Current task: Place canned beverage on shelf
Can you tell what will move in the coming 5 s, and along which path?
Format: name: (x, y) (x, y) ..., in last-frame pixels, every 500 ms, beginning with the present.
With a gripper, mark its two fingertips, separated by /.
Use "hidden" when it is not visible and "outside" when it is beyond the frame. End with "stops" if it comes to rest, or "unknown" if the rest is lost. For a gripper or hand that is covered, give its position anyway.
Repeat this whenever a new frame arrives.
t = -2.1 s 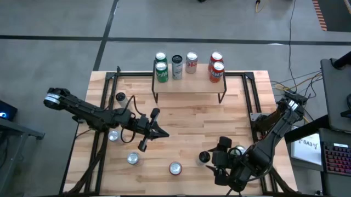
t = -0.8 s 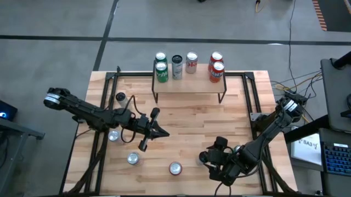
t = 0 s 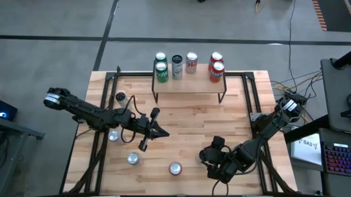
slim silver can with black top: (202, 158) (201, 155) (189, 149) (182, 123) (178, 100) (177, 92) (179, 83) (179, 82) stops
robot's left gripper: (169, 135)/(169, 135) (169, 135)/(169, 135) (164, 133)/(164, 133) (162, 132)/(162, 132) (157, 121)/(157, 121) stops
robot's right gripper: (202, 161)/(204, 149) (200, 158)/(201, 149) (189, 151)/(189, 140) (181, 125)/(181, 115) (179, 101)/(180, 91) (176, 92)/(178, 82) (178, 81)/(182, 73) stops

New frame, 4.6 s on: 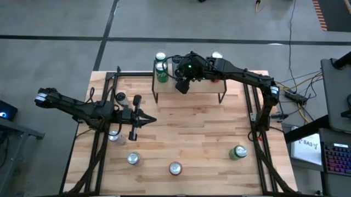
robot's left gripper: (156, 120)/(156, 120) (156, 120)/(156, 120) (157, 120)/(157, 120) (157, 120)/(157, 120) (157, 120)/(157, 120) (157, 120)/(157, 120) (157, 120)/(157, 120) (157, 108)/(157, 108) (160, 107)/(160, 107) (166, 109)/(166, 109) (166, 105)/(166, 105)
robot's right gripper: (177, 79)/(182, 71) (177, 79)/(182, 71) (177, 79)/(182, 70) (178, 77)/(184, 67) (177, 75)/(183, 65) (181, 74)/(186, 63) (188, 83)/(190, 75) (190, 90)/(190, 90) (190, 87)/(190, 87) (190, 81)/(190, 81) (185, 78)/(185, 78)

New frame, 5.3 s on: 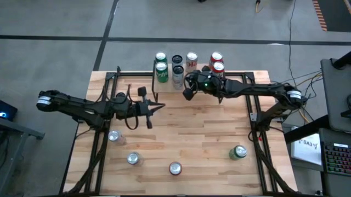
robot's left gripper: (165, 104)/(165, 104) (165, 94)/(165, 94) (166, 75)/(166, 75) (172, 69)/(172, 69) (174, 68)/(174, 68) stops
robot's right gripper: (186, 78)/(186, 78) (189, 75)/(189, 75) (184, 74)/(184, 74) (183, 73)/(183, 73) (183, 72)/(183, 72) (181, 72)/(181, 72) (181, 72)/(181, 72) (182, 71)/(182, 71) (184, 69)/(184, 69) (183, 70)/(183, 70) (182, 71)/(182, 71)

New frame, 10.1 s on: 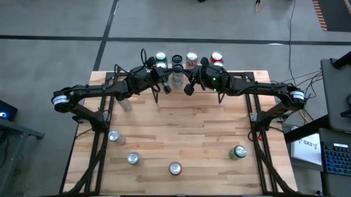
robot's left gripper: (175, 69)/(175, 69) (176, 71)/(176, 71) (171, 72)/(171, 72) (166, 81)/(166, 81) (158, 88)/(158, 88) (160, 95)/(160, 95) (160, 96)/(160, 96) (160, 97)/(160, 97) (161, 107)/(161, 107) (159, 119)/(159, 119) (160, 135)/(160, 135)
robot's right gripper: (182, 70)/(182, 70) (182, 70)/(182, 70) (186, 67)/(186, 67) (188, 68)/(188, 68) (192, 80)/(192, 80) (193, 103)/(193, 103) (199, 113)/(199, 113) (202, 128)/(202, 128) (197, 151)/(197, 151) (193, 162)/(193, 162) (193, 170)/(193, 170)

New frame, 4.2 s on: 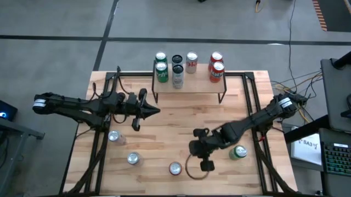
robot's left gripper: (160, 111)/(160, 111) (160, 126)/(160, 126) (160, 140)/(160, 140) (160, 144)/(160, 144) (155, 149)/(155, 149) (149, 148)/(149, 148) (137, 149)/(137, 149) (134, 147)/(134, 147) stops
robot's right gripper: (194, 156)/(194, 156) (193, 168)/(193, 168) (192, 172)/(192, 172) (189, 174)/(189, 174) (181, 174)/(181, 174) (162, 168)/(162, 168) (149, 162)/(149, 162) (141, 155)/(141, 155) (136, 157)/(136, 157) (136, 158)/(136, 155) (137, 163)/(137, 147)

